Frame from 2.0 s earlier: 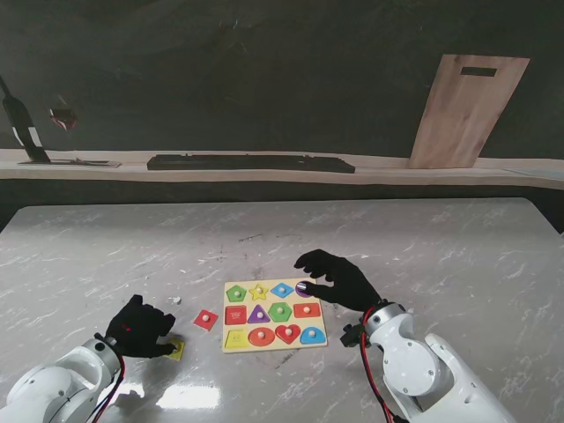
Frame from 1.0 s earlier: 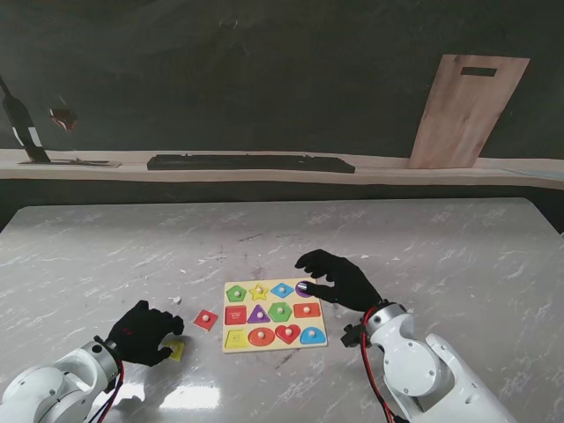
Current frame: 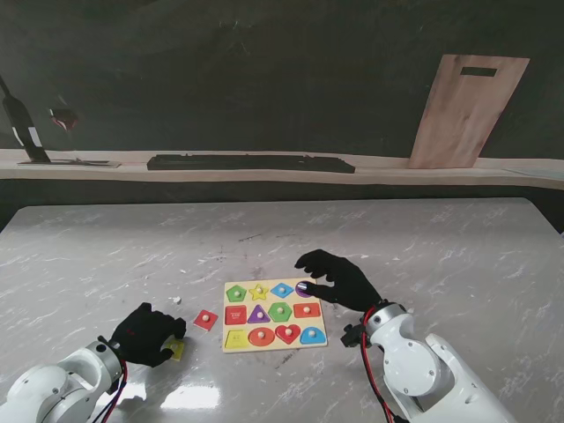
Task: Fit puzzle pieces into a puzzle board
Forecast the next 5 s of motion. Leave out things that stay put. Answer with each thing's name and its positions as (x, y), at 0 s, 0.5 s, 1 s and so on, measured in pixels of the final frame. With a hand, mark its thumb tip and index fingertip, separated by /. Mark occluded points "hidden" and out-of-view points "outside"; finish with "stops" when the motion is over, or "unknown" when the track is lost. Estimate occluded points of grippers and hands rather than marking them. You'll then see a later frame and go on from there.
yellow trapezoid puzzle piece: (175, 350) (175, 350) (174, 349) (173, 350) (172, 350) (171, 351) (174, 345) (197, 333) (224, 320) (237, 327) (237, 335)
left hand: (171, 352)/(180, 336) (171, 353)/(179, 340) (172, 352)/(178, 341) (172, 349)/(176, 342) (171, 349)/(176, 344) (170, 350)/(175, 344) (173, 344)/(177, 338) (196, 332)/(201, 326) (223, 319)/(227, 314) (235, 326)/(240, 320) (235, 334)/(240, 328)
right hand: (299, 286)/(296, 266) (299, 286)/(296, 266) (299, 286)/(296, 266) (299, 286)/(297, 266) (299, 286)/(297, 266) (300, 286)/(297, 265) (300, 286)/(298, 265) (305, 283)/(302, 262) (309, 280)/(306, 259) (313, 279)/(308, 258) (315, 278)/(310, 257)

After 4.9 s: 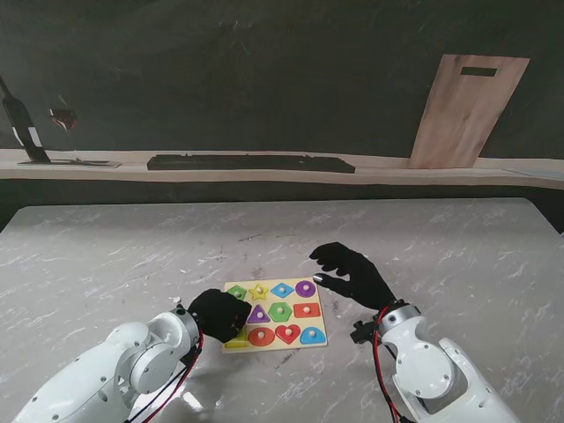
left hand: (235, 333)/(240, 327) (235, 337)/(240, 330) (236, 338)/(240, 331) (237, 339)/(241, 332) (239, 339)/(242, 332) (240, 338)/(243, 330) (240, 340)/(244, 327) (241, 345)/(243, 322) (232, 336)/(229, 303) (213, 317)/(208, 287) (197, 304)/(194, 281)
right hand: (315, 278)/(310, 257) (315, 278)/(310, 257) (315, 278)/(311, 257) (316, 278)/(311, 256) (316, 278)/(311, 256) (317, 278)/(312, 256) (317, 278)/(313, 256) (317, 278)/(313, 256) (317, 278)/(313, 256) (310, 280)/(306, 259) (302, 283)/(299, 263)

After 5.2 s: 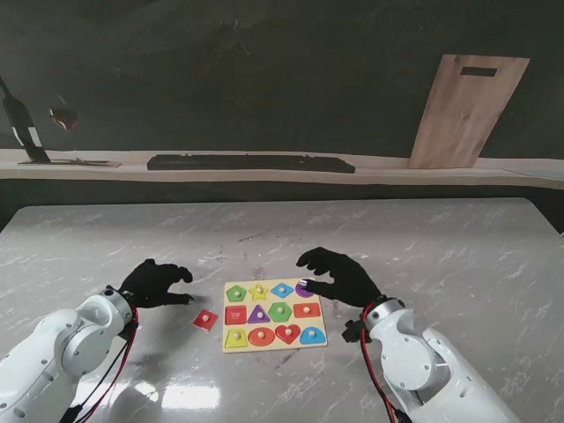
red square puzzle piece: (205, 320) (205, 320) (205, 320) (205, 320) (205, 320) (205, 321) (204, 323) (204, 323) (201, 323) (208, 313) (226, 307)
left hand: (192, 300)/(189, 280) (199, 318)/(203, 297) (197, 323)/(210, 303) (199, 324)/(210, 306) (200, 325)/(211, 310) (200, 325)/(210, 313) (201, 324)/(208, 316) (202, 323)/(208, 317) (199, 323)/(204, 316) (207, 312)/(212, 307) (226, 307)/(230, 301)
right hand: (300, 284)/(297, 264) (300, 285)/(300, 266) (298, 286)/(297, 267) (298, 286)/(298, 267) (299, 286)/(298, 268) (299, 286)/(299, 268) (300, 285)/(300, 267) (300, 285)/(300, 267) (302, 284)/(302, 265) (304, 282)/(303, 263) (309, 279)/(307, 259)

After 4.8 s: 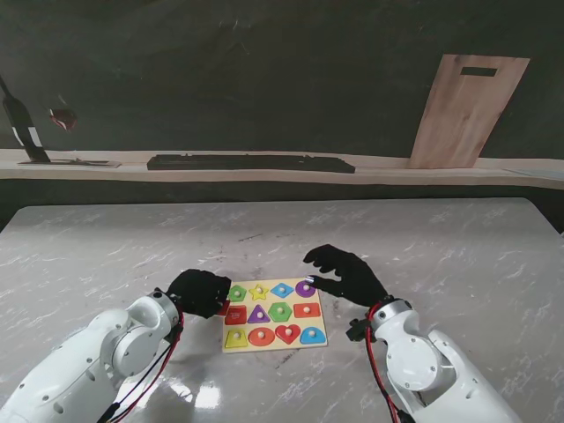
red square puzzle piece: (219, 307) (238, 307) (235, 310) stops
left hand: (218, 307)/(222, 301) (239, 308)/(242, 301) (236, 311)/(240, 304) (236, 314)/(239, 307) (236, 315)/(240, 308) (236, 315)/(240, 307) (241, 317)/(244, 304) (248, 317)/(242, 303) (246, 316)/(242, 304) (244, 315)/(241, 305) (249, 303)/(245, 290)
right hand: (306, 280)/(304, 261) (315, 276)/(312, 256) (317, 275)/(315, 256) stops

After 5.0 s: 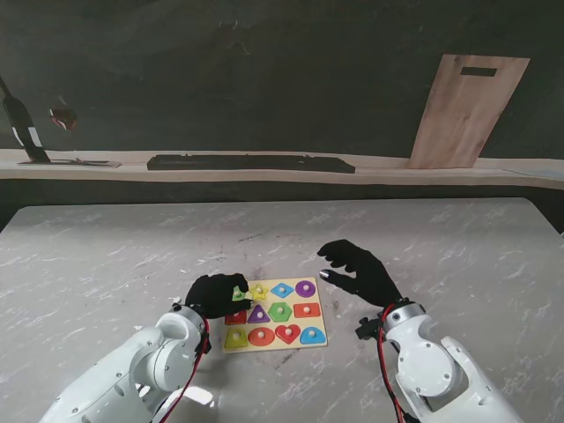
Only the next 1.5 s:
left hand: (249, 303)/(245, 290) (244, 288)/(239, 263) (238, 279)/(233, 243) (228, 286)/(227, 245)
right hand: (320, 274)/(318, 254) (320, 283)/(318, 255) (321, 291)/(318, 257) (324, 294)/(320, 258)

